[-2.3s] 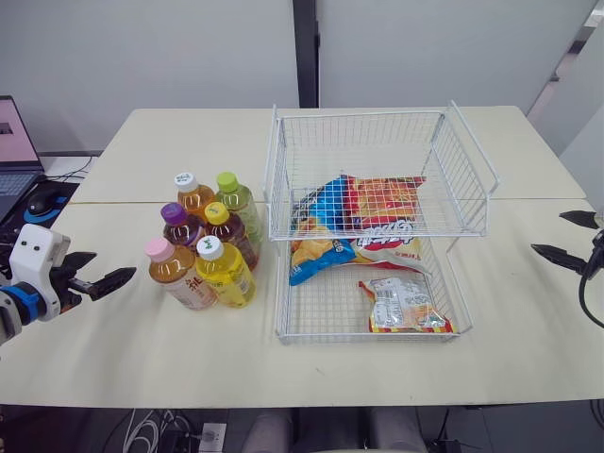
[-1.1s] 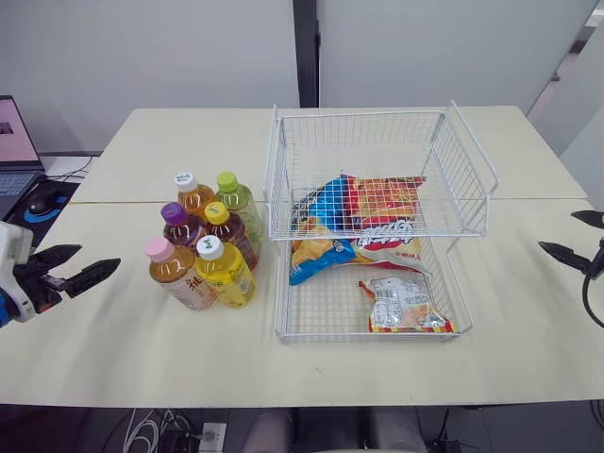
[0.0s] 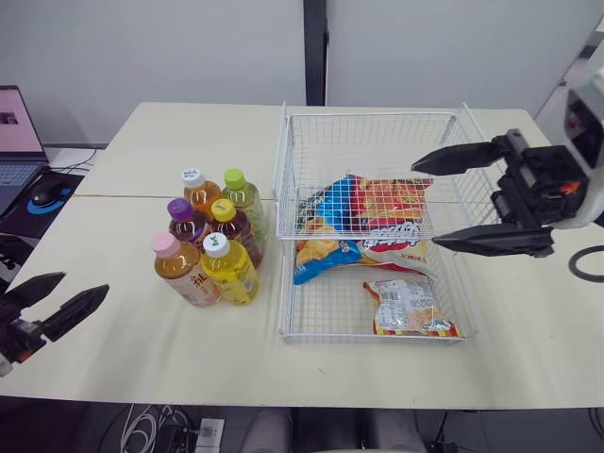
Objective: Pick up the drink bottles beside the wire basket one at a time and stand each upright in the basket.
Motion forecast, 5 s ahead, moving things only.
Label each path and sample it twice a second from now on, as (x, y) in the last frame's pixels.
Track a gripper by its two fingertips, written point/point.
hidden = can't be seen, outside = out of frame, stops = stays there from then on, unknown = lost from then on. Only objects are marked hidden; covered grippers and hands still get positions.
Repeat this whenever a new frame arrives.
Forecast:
peach tea bottle with pink cap: (187, 273) (187, 273) (187, 273) (187, 273) (173, 258) (137, 221) (101, 185) (133, 121) (234, 66) (357, 78) (422, 110)
iced tea bottle with purple cap: (194, 234) (196, 234) (196, 234) (196, 234) (196, 234) (194, 234) (193, 234) (186, 235) (179, 236) (179, 235) hidden
orange tea bottle with white cap: (206, 203) (206, 203) (207, 203) (207, 203) (206, 203) (205, 202) (204, 202) (198, 203) (192, 202) (192, 200) hidden
left gripper: (66, 274)/(109, 285) (107, 248)/(153, 260) (136, 231)/(183, 244) (150, 226)/(196, 236) (146, 205)/(187, 211) (109, 157)/(142, 167) (72, 109)/(97, 122) (106, 45)/(130, 52) (220, 0)/(245, 0) (366, 8)/(390, 22) (446, 26)/(471, 56)
right gripper: (411, 168)/(431, 240) (387, 190)/(411, 260) (370, 200)/(395, 270) (366, 195)/(390, 266) (367, 190)/(390, 261) (372, 179)/(390, 247) (377, 169)/(391, 234) (389, 165)/(399, 230) (405, 162)/(411, 228) (459, 140)/(449, 203) (527, 120)/(497, 176)

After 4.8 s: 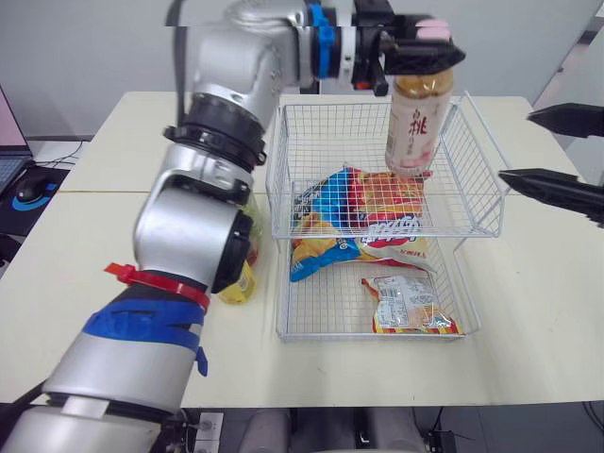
peach tea bottle with pink cap: (418, 108) (427, 113) (423, 116) (415, 115) (407, 114) (412, 115) (415, 116) (417, 117) stops
iced tea bottle with purple cap: hidden (185, 234) hidden hidden (177, 236) (180, 235) (183, 233) (186, 232) (183, 231) (179, 226) (156, 180)
left gripper: (442, 21)/(466, 55) (453, 33)/(477, 59) (453, 7)/(482, 30) (340, 0)/(366, 5) (133, 33)/(160, 42) (47, 144)/(89, 157) (97, 168)/(140, 179) (148, 193)/(192, 201) (163, 195)/(187, 199) (155, 190)/(178, 194) (122, 122)/(145, 132)
right gripper: (527, 116)/(498, 174) (527, 125)/(496, 181) (543, 114)/(505, 169) (525, 109)/(491, 169) (449, 123)/(437, 191) (386, 142)/(387, 207) (374, 151)/(379, 217) (362, 160)/(371, 226) (363, 159)/(371, 224) (366, 154)/(374, 221) (396, 139)/(397, 204)

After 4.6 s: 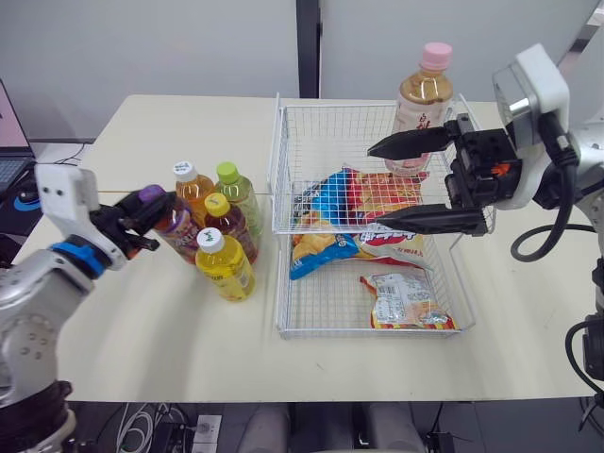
iced tea bottle with purple cap: (178, 226) (151, 168) (124, 111) (227, 67) (346, 66) (358, 87) (370, 108) (368, 111) (362, 112) (367, 112) (372, 113)
left gripper: (154, 189)/(176, 193) (114, 105)/(137, 117) (74, 21)/(98, 40) (199, 0)/(223, 0) (354, 0)/(377, 0) (367, 18)/(391, 30) (380, 36)/(405, 60) (317, 5)/(347, 29) (163, 41)/(202, 55) (41, 153)/(94, 158) (44, 204)/(98, 213)
right gripper: (367, 153)/(375, 220) (403, 136)/(403, 201) (439, 119)/(430, 181) (463, 125)/(449, 187) (483, 124)/(463, 185) (488, 116)/(465, 176) (493, 109)/(466, 167) (474, 113)/(450, 172) (429, 118)/(415, 183) (403, 126)/(398, 191) (392, 137)/(392, 198)

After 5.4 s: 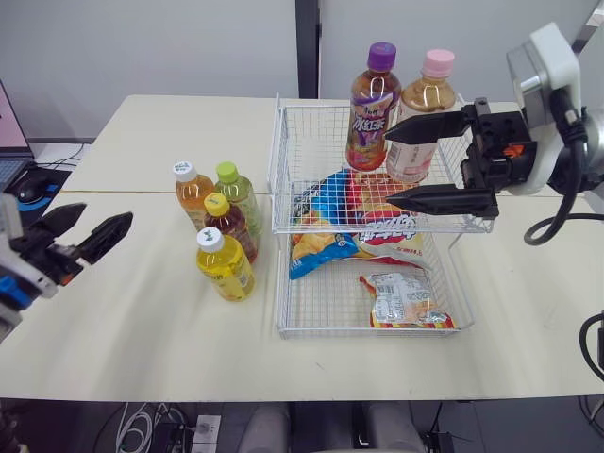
orange tea bottle with white cap: (198, 199) (196, 200) (193, 200) (193, 200) (188, 201) (174, 171) (154, 120) (159, 77) (266, 60) (308, 78) (319, 103)
left gripper: (87, 204)/(133, 213) (133, 171)/(177, 180) (157, 162)/(197, 171) (171, 163)/(200, 170) (170, 166)/(192, 170) (152, 125)/(175, 130) (127, 55)/(150, 61) (132, 0)/(155, 5) (256, 0)/(281, 1) (310, 0)/(332, 17) (323, 29)/(346, 52)
right gripper: (384, 136)/(385, 199) (384, 140)/(382, 201) (380, 148)/(378, 210) (388, 138)/(382, 198) (396, 125)/(391, 186) (417, 126)/(413, 189) (451, 125)/(445, 188) (481, 123)/(471, 188) (493, 122)/(477, 186) (516, 128)/(496, 190) (534, 126)/(512, 188)

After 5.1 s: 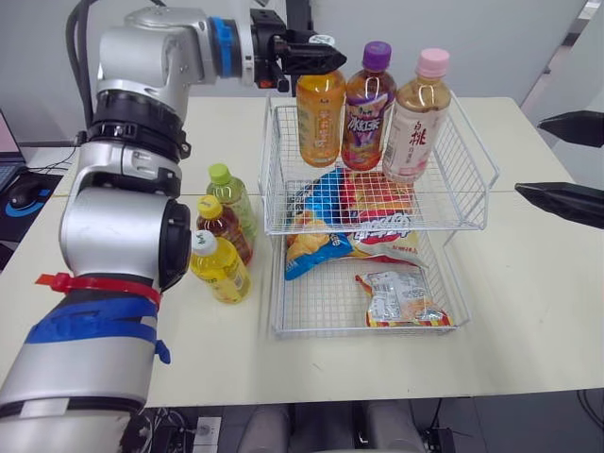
yellow drink bottle with white cap: (219, 269) (219, 269) (217, 269) (217, 270) (219, 269) (222, 268) (223, 267) (221, 266) (219, 264) (179, 227) (138, 177)
left gripper: (325, 37)/(347, 59) (296, 27)/(323, 52) (218, 12)/(245, 23) (157, 18)/(185, 19) (166, 105)/(202, 112) (174, 193)/(218, 205) (193, 227)/(237, 239) (203, 225)/(238, 233) (202, 221)/(228, 228) (160, 166)/(183, 176) (119, 92)/(140, 107)
right gripper: (537, 125)/(514, 187) (532, 116)/(506, 176) (506, 110)/(483, 172) (477, 110)/(459, 174) (436, 135)/(433, 201) (396, 161)/(407, 228) (380, 170)/(398, 239) (384, 164)/(400, 233) (390, 156)/(402, 224) (397, 147)/(408, 214) (408, 139)/(417, 205)

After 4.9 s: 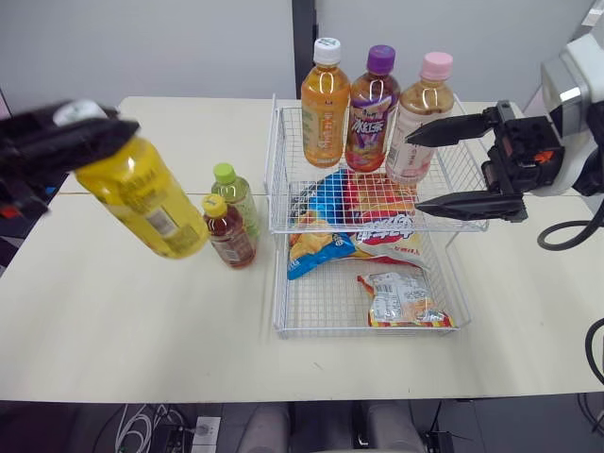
peach tea bottle with pink cap: (419, 124) (411, 122) (407, 121) (404, 120) (401, 120) (401, 120) (401, 120) (400, 119) (398, 118) (398, 117) (406, 118)
iced tea bottle with purple cap: (372, 114) (362, 112) (359, 112) (356, 112) (354, 111) (353, 111) (353, 111) (352, 111) (349, 110) (348, 109) (356, 110)
orange tea bottle with white cap: (325, 109) (314, 108) (311, 107) (308, 107) (305, 107) (304, 107) (304, 107) (303, 106) (299, 105) (298, 105) (307, 105)
yellow drink bottle with white cap: (140, 191) (132, 121) (205, 130) (278, 139) (334, 146) (322, 142) (310, 139) (257, 137) (144, 136) (65, 146) (128, 198)
left gripper: (117, 111)/(140, 126) (126, 13)/(142, 33) (211, 30)/(227, 55) (295, 47)/(312, 76) (359, 60)/(377, 92) (341, 57)/(360, 87) (322, 54)/(343, 82) (258, 51)/(280, 75) (125, 48)/(148, 65) (33, 61)/(57, 72) (106, 137)/(129, 146)
right gripper: (404, 140)/(414, 206) (426, 136)/(428, 200) (445, 141)/(441, 204) (465, 147)/(455, 208) (480, 150)/(465, 211) (476, 147)/(462, 209) (471, 144)/(458, 207) (452, 145)/(442, 210) (408, 150)/(409, 220) (371, 157)/(380, 230) (361, 173)/(370, 242)

